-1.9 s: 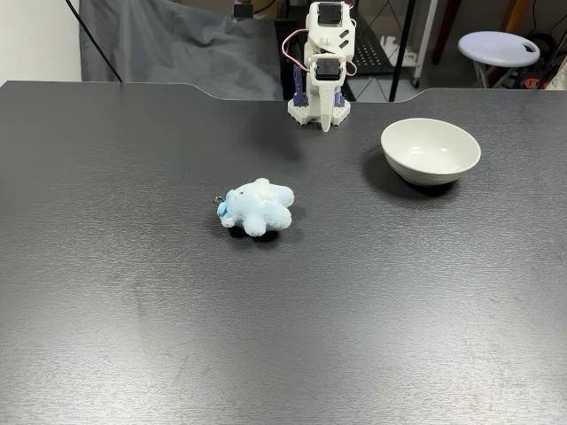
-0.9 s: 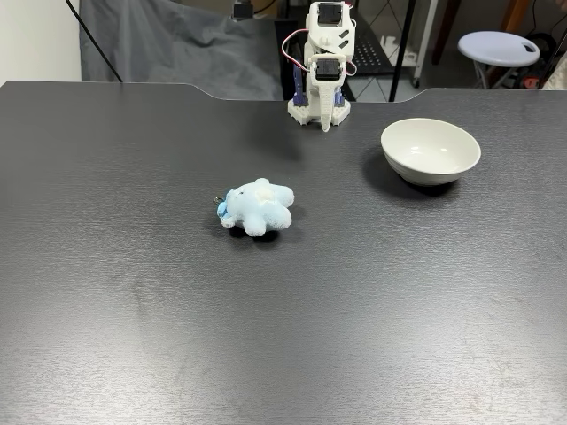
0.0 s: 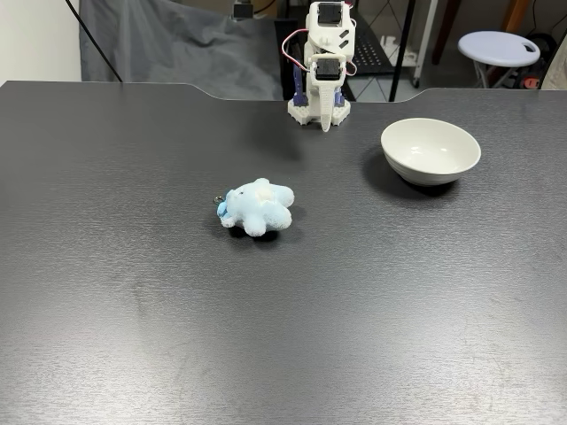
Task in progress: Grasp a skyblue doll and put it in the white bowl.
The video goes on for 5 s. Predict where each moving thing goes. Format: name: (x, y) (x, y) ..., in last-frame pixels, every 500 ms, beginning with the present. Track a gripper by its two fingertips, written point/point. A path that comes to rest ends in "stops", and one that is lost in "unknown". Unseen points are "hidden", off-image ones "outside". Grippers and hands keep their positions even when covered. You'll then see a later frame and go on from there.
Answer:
gripper: (325, 132)/(325, 132) (325, 132)/(325, 132) (332, 100)/(332, 100) outside (282, 42)/(282, 42) (257, 114)/(257, 114) (245, 128)/(245, 128) (239, 127)/(239, 127) (278, 139)/(278, 139) (262, 170)/(262, 170) (254, 170)/(286, 191)

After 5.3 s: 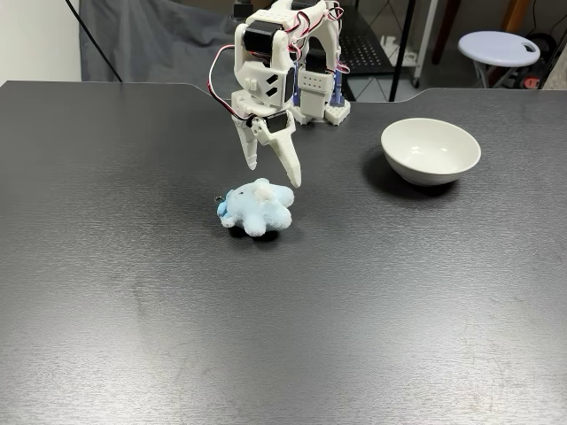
sky-blue plush doll: (257, 207) (257, 207) (257, 207) (257, 208) (256, 208) (256, 209) (257, 209) (253, 205) (262, 139) (284, 35) (333, 25)
gripper: (254, 168)/(294, 193) (248, 170)/(285, 198) (235, 182)/(269, 210) (255, 191)/(294, 217) (256, 191)/(296, 217) (242, 194)/(273, 223) (247, 202)/(276, 233) (247, 205)/(272, 231) (240, 212)/(251, 222) (247, 78)/(246, 72) (341, 12)/outside

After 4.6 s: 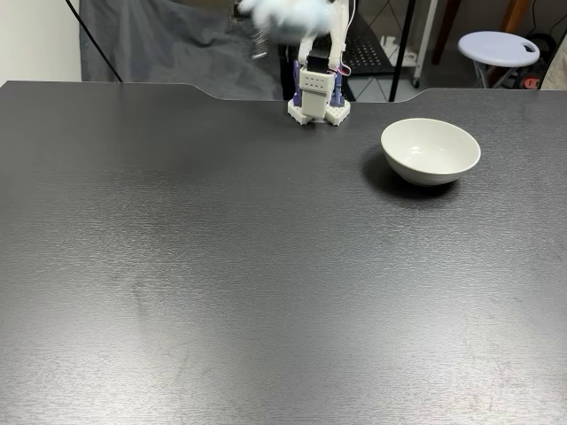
sky-blue plush doll: (289, 14) (344, 28) (400, 41) (433, 59) (446, 73) (443, 88) (435, 105) (438, 110) (441, 128) (440, 151) (440, 151)
gripper: (277, 42)/(278, 32) (369, 24)/(383, 13) (421, 45)/(440, 37) (428, 76)/(446, 69) (445, 88)/(463, 79) (451, 94)/(469, 84) (434, 123)/(451, 116) (430, 130)/(448, 123) (428, 127)/(477, 108) (431, 111)/(478, 79) (362, 55)/(381, 13)

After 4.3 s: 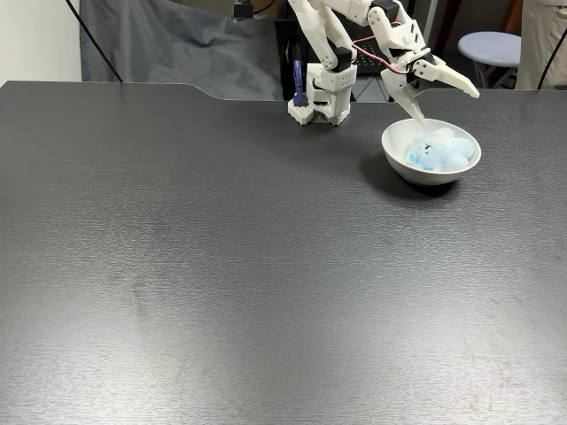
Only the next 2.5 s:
gripper: (429, 126)/(478, 107) (376, 75)/(408, 22) (343, 24)/(343, 22) (321, 109)/(321, 109) (322, 134)/(322, 134) (325, 123)/(325, 123)

